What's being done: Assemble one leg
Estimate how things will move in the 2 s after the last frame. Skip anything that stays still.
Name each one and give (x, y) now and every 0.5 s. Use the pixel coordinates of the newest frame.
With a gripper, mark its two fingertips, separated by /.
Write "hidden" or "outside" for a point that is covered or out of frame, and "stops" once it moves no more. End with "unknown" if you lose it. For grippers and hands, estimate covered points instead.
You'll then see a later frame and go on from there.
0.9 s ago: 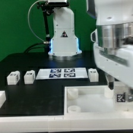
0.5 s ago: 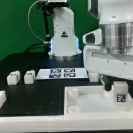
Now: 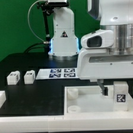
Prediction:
white table leg with marker: (121, 96) (120, 96) (119, 97) (118, 97) (118, 97)
white square tabletop: (100, 101) (100, 101) (98, 99) (97, 98) (98, 100)
robot gripper: (107, 95)/(132, 95) (111, 94)/(131, 96) (114, 94)/(125, 99) (117, 94)/(120, 101) (117, 91)/(120, 103)

